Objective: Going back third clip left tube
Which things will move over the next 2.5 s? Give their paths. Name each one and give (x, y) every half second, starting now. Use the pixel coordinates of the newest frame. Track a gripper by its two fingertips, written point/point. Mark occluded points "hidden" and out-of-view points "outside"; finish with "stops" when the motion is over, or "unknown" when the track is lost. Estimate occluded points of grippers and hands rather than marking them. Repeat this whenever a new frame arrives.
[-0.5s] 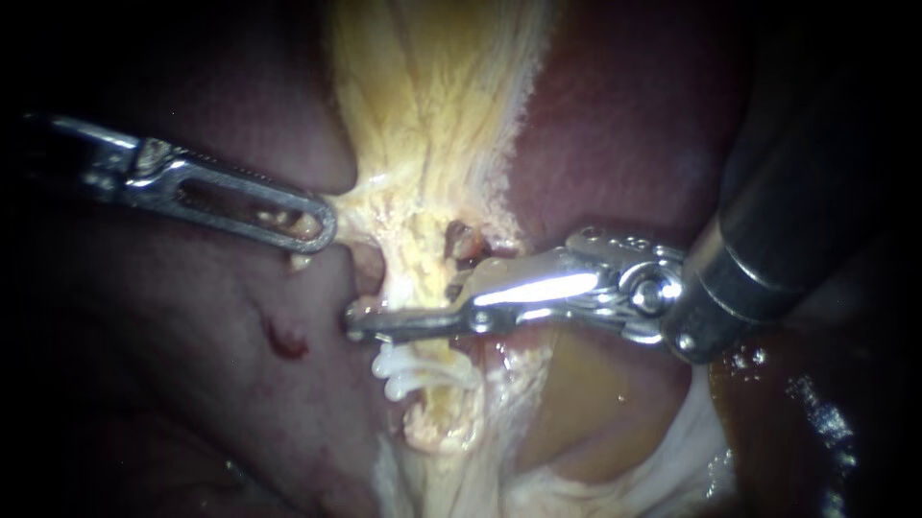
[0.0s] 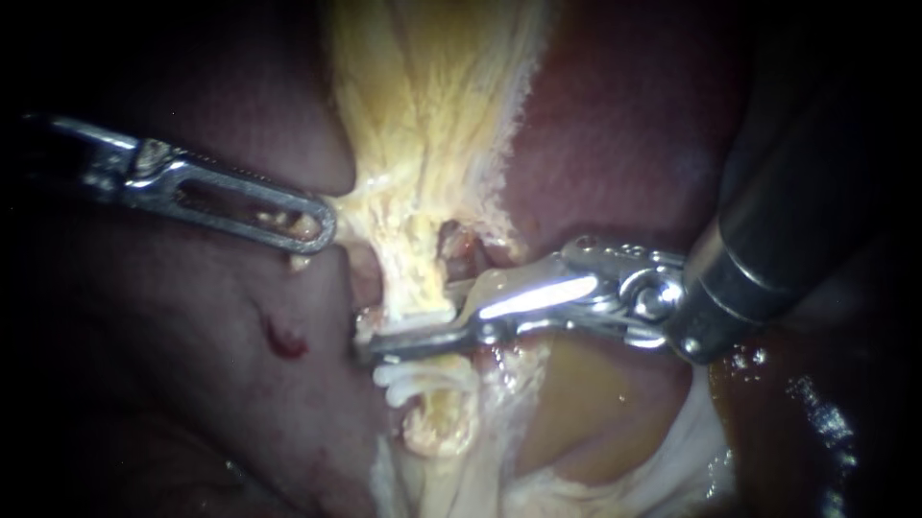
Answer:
white surgical clip: (405, 322) (395, 299) (390, 309) (398, 308) (418, 307) (429, 307)
left gripper: (334, 223)/(329, 232) (333, 226)/(327, 235) (333, 227)/(327, 236) (345, 234)/(339, 242) (390, 244)/(382, 254) (428, 246)/(419, 256)
right gripper: (370, 315)/(357, 350) (402, 268)/(372, 338) (465, 256)/(462, 340) (536, 247)/(541, 336) (556, 243)/(562, 333) (558, 243)/(563, 334)

